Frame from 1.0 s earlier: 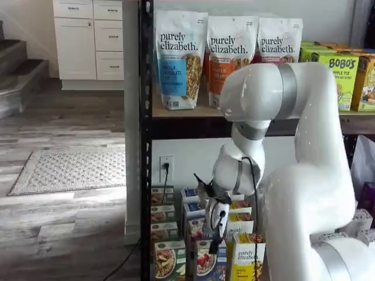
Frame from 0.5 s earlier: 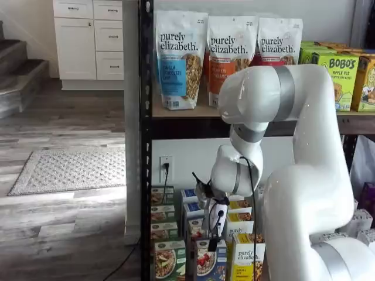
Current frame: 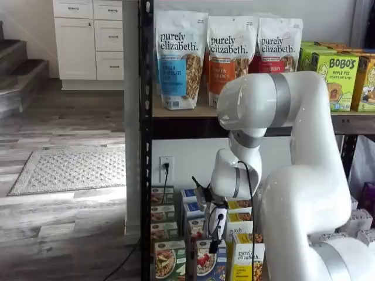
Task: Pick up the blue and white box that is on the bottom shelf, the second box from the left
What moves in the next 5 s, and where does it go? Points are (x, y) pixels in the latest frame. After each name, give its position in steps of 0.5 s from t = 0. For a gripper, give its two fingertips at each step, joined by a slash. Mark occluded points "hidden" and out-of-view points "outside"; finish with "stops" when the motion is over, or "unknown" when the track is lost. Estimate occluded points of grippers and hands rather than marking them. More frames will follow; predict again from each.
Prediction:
robot gripper: (212, 253)/(211, 245) (213, 254)/(211, 246) (213, 255)/(211, 246) (212, 258)/(210, 250) (211, 260)/(209, 252) (210, 260)/(209, 254) (210, 260)/(209, 255) (211, 260)/(209, 255) (211, 259)/(210, 255) (212, 260)/(211, 255) (215, 262)/(214, 257)

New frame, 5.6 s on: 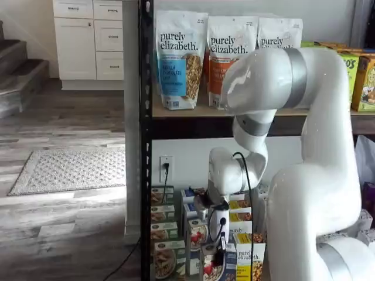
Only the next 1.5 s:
blue and white oatmeal box: (218, 270) (219, 263) (219, 249) (221, 237)
robot gripper: (219, 265)/(217, 259) (220, 254)/(218, 249) (221, 235)/(220, 230) (223, 220)/(221, 216)

